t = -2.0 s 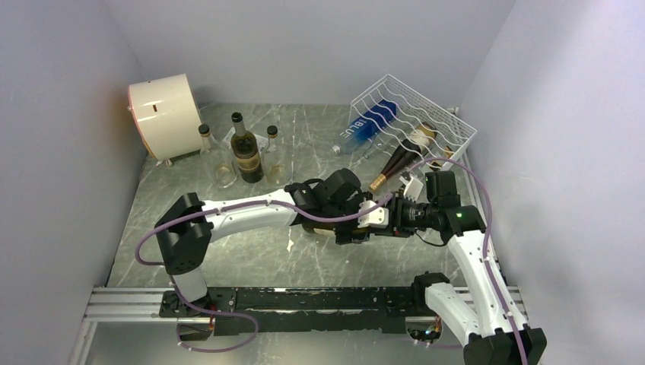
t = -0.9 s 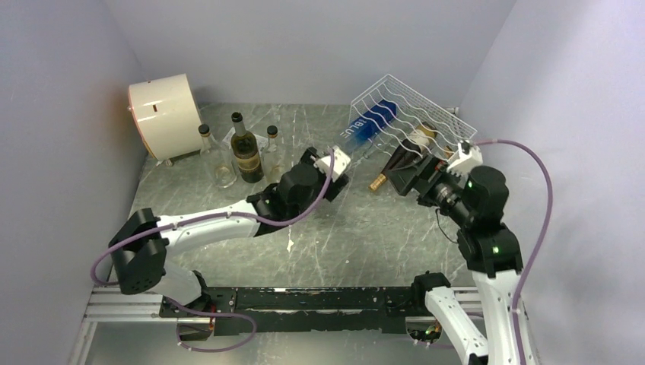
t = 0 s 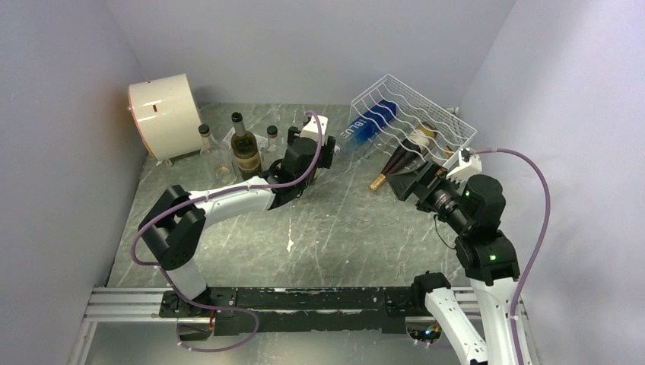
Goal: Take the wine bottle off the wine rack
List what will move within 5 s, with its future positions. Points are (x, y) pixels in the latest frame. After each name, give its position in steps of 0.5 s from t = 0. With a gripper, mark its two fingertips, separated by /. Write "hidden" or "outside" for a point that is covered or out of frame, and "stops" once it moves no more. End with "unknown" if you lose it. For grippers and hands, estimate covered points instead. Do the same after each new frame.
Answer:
robot's left gripper: (304, 138)/(328, 145) (298, 142)/(322, 146) (294, 144)/(320, 148) (287, 127)/(318, 131) (259, 117)/(292, 124) (212, 131)/(249, 138) (208, 131)/(244, 137) stops
robot's right gripper: (388, 176)/(410, 184) (388, 176)/(410, 186) (393, 171)/(417, 182) (390, 170)/(415, 181) (382, 165)/(404, 178) (344, 148)/(362, 165) (342, 135)/(354, 157) (345, 130)/(353, 152) (343, 132)/(349, 153) (343, 130)/(348, 149) (344, 135)/(348, 149)

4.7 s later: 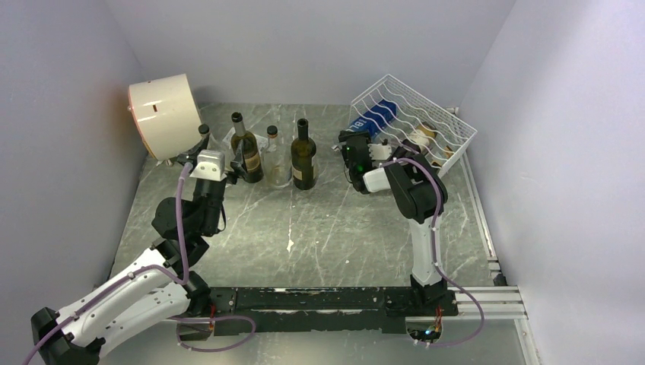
blue square bottle: (366, 126) (366, 129) (359, 139) (353, 154) (352, 176) (354, 191) (344, 214) (340, 213) (336, 215) (328, 218) (298, 215)
robot's left gripper: (209, 133)/(240, 138) (209, 133)/(240, 138) (209, 133)/(240, 138) (212, 133)/(242, 139) (227, 138)/(256, 146) (265, 139)/(292, 161) (341, 183)/(345, 217) (355, 213)/(352, 247) (361, 218)/(358, 239) (351, 214)/(351, 236) (320, 201)/(330, 222)
robot's right gripper: (343, 132)/(348, 148) (345, 140)/(349, 154) (344, 153)/(349, 166) (345, 168)/(351, 181) (351, 192)/(360, 203) (358, 206)/(374, 213) (350, 226)/(365, 228) (354, 234)/(369, 235) (355, 233)/(371, 234) (355, 218)/(380, 219) (392, 172)/(425, 177)

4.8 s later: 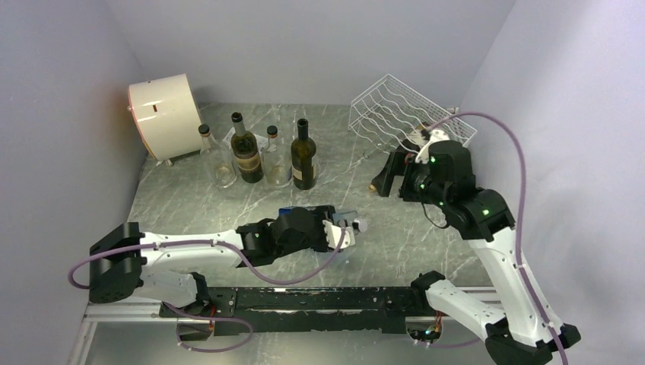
blue square bottle: (315, 220) (260, 205) (211, 195) (207, 183) (207, 179) (206, 177) stops
robot's left gripper: (334, 209)/(339, 231) (260, 186)/(281, 193) (190, 173)/(212, 166) (185, 163)/(206, 156) (190, 164)/(211, 158) (180, 164)/(211, 151) (156, 147)/(190, 135) (196, 105)/(230, 109) (215, 119)/(246, 129) stops
robot's right gripper: (374, 181)/(404, 184) (403, 176)/(436, 182) (397, 176)/(429, 182) (400, 177)/(432, 182) (398, 180)/(430, 185) (398, 181)/(431, 186) (401, 180)/(434, 185) (384, 176)/(415, 185) (360, 165)/(385, 177) (355, 145)/(376, 160) (362, 144)/(378, 159)

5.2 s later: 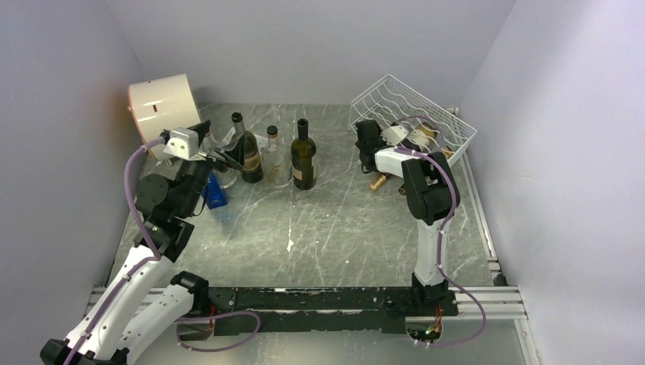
clear uncapped glass bottle: (384, 140) (384, 140) (377, 147) (369, 160) (362, 172) (353, 185) (341, 201) (335, 212) (329, 218) (321, 219) (288, 201)
robot's left gripper: (210, 120)/(244, 130) (209, 119)/(243, 130) (211, 119)/(245, 130) (217, 120)/(249, 131) (230, 123)/(259, 135) (267, 132)/(289, 155) (324, 181)/(333, 213) (340, 209)/(346, 243) (342, 210)/(345, 242) (340, 208)/(344, 228) (291, 188)/(307, 200)
robot's right gripper: (367, 143)/(379, 157) (368, 147)/(373, 153) (359, 159)/(364, 165) (353, 172)/(360, 177) (347, 185)/(354, 189) (348, 203)/(356, 206) (355, 216)/(363, 218) (351, 229)/(358, 229) (350, 237)/(356, 236) (346, 230)/(365, 227) (360, 182)/(384, 183)

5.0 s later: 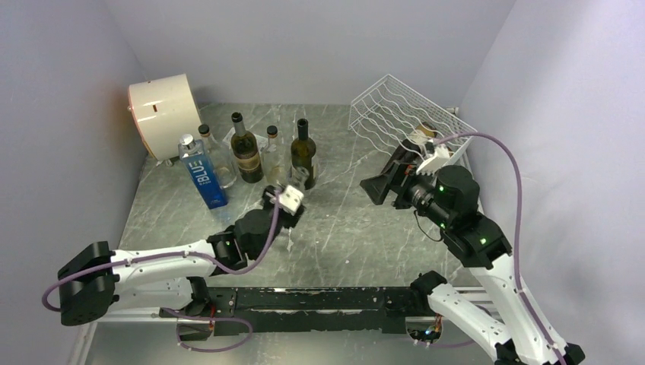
clear uncapped glass bottle: (285, 200) (247, 183) stops
robot's left gripper: (284, 185)/(301, 195) (238, 162)/(258, 159) (235, 165)/(253, 164) (229, 164)/(247, 161) (228, 169)/(253, 165) (227, 170)/(256, 166) (229, 172)/(258, 168) (220, 161)/(252, 161) (230, 122)/(264, 135) (221, 131)/(254, 145) (231, 133)/(261, 148)
robot's right gripper: (362, 181)/(387, 182) (368, 185)/(394, 189) (370, 187)/(397, 191) (370, 190)/(397, 194) (368, 191)/(395, 196) (367, 192)/(393, 197) (364, 195)/(390, 199) (360, 196)/(386, 203) (361, 191)/(389, 199) (367, 177)/(393, 188) (371, 173)/(386, 182)

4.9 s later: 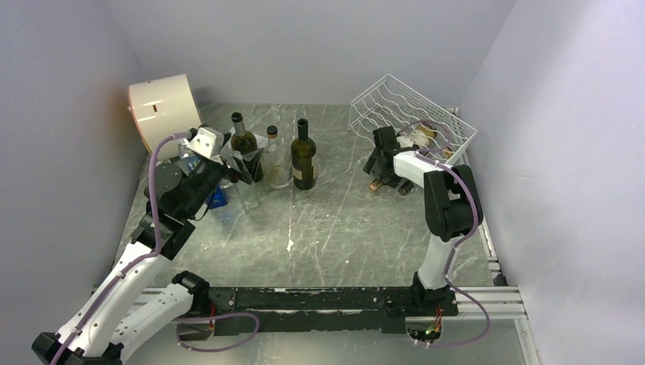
brown wine bottle with gold foil: (406, 153) (403, 157) (386, 180) (372, 189) (351, 201) (342, 211) (341, 218) (340, 220) (331, 219) (310, 211) (282, 192)
robot's left gripper: (231, 133)/(261, 148) (233, 134)/(262, 148) (237, 135)/(265, 149) (248, 140)/(273, 154) (294, 163)/(312, 189) (346, 210)/(350, 246) (361, 226)/(354, 256) (370, 232)/(368, 246) (360, 225)/(362, 240) (321, 193)/(332, 205) (272, 157)/(286, 161)
robot's right gripper: (371, 173)/(388, 183) (373, 183)/(380, 188) (357, 212)/(364, 217) (357, 225)/(365, 228) (350, 237)/(358, 239) (356, 248)/(363, 248) (360, 256)/(367, 256) (363, 254)/(370, 253) (374, 211)/(398, 212) (400, 193)/(429, 198) (397, 193)/(426, 198)

